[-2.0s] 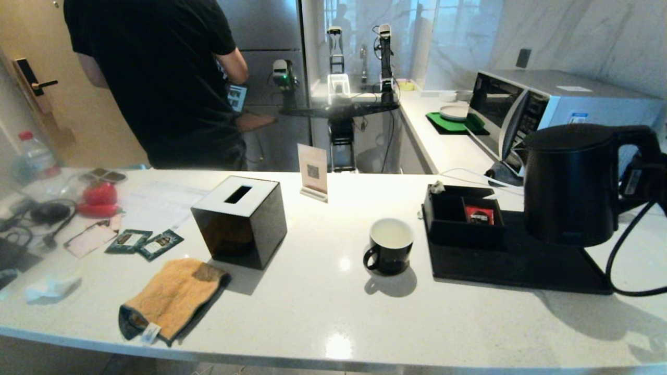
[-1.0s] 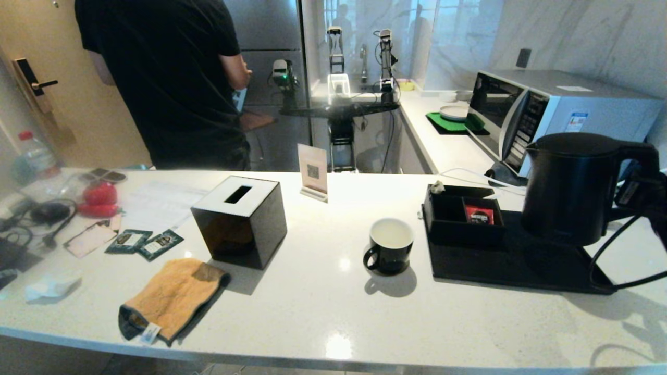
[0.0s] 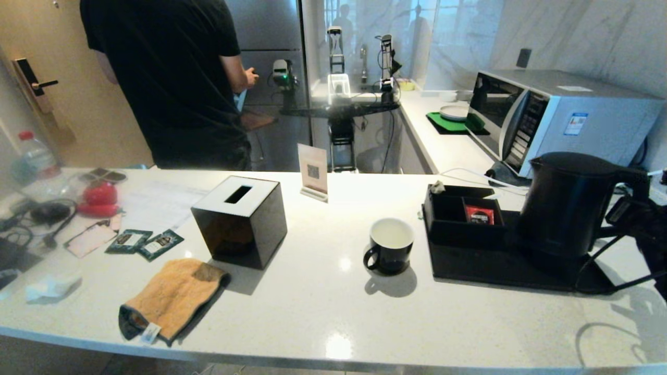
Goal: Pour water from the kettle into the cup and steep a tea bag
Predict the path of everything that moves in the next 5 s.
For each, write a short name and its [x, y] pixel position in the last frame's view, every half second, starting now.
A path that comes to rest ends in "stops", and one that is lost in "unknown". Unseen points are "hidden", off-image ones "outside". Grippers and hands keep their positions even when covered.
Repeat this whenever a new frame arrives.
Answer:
black electric kettle: [571, 204] [567, 206] [564, 209] [560, 210] stops
robot's right gripper: [643, 204] [634, 211] [627, 213] [621, 213] [619, 216] [617, 218] [621, 226] [633, 233] [646, 247] [638, 256] [586, 249]

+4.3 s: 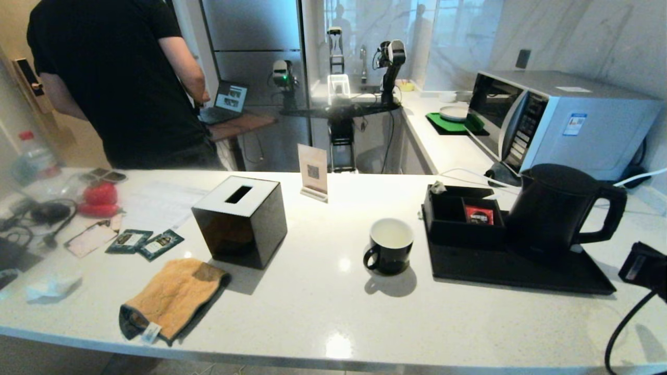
robot's right gripper: [645, 254] [612, 257] [531, 224] [491, 193] [482, 180] [472, 169] [456, 166] [451, 174] [453, 175] stops

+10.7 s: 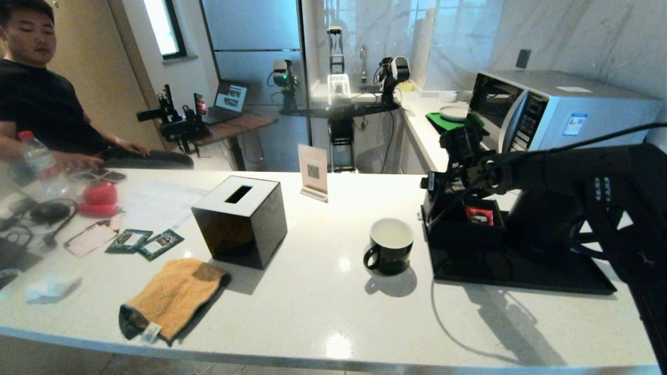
robot's right gripper: [446, 183] [444, 183] [441, 183] [440, 183] [441, 178] [442, 173] [444, 163] [444, 148] [437, 126] [438, 110] [439, 98]

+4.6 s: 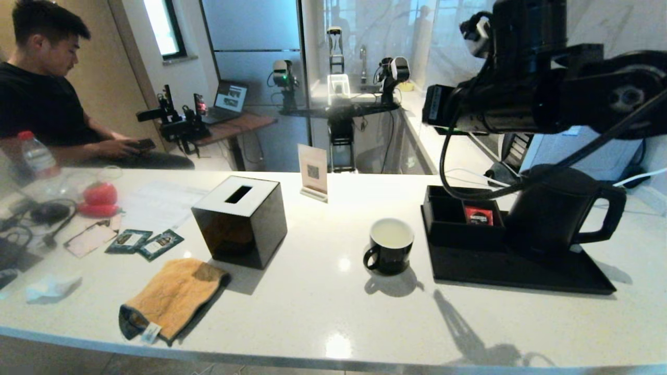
tea bag with green tag: hidden hidden [405, 127] [404, 128] [401, 127] [400, 118] [399, 108] [391, 105] [380, 105] stops
robot's left gripper: outside outside outside outside outside [39, 257] [188, 178] [287, 153] [333, 162] [345, 168] [349, 165]
robot's right gripper: [439, 107] [438, 97] [430, 96] [428, 98] [424, 97] [425, 86] [424, 79] [420, 68] [403, 69] [398, 69] [398, 71]

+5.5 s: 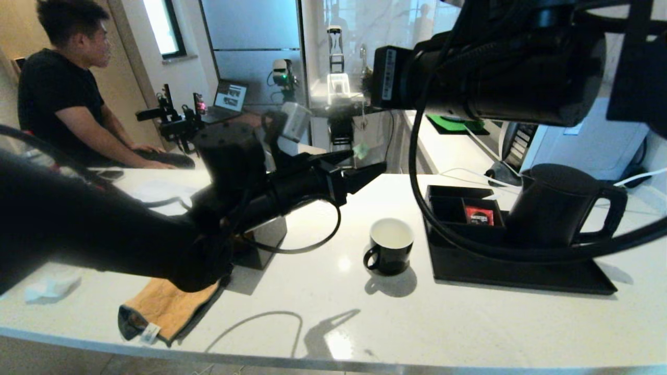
tea bag with green tag: [364, 115] [358, 121] [356, 124] [355, 129] [355, 130] [355, 130] [355, 130] [355, 130] [357, 132] [361, 139] [365, 149]
robot's right gripper: [384, 76] [377, 83] [375, 84] [375, 92] [375, 92] [375, 91] [375, 91] [375, 92] [375, 94] [378, 109] [382, 126]

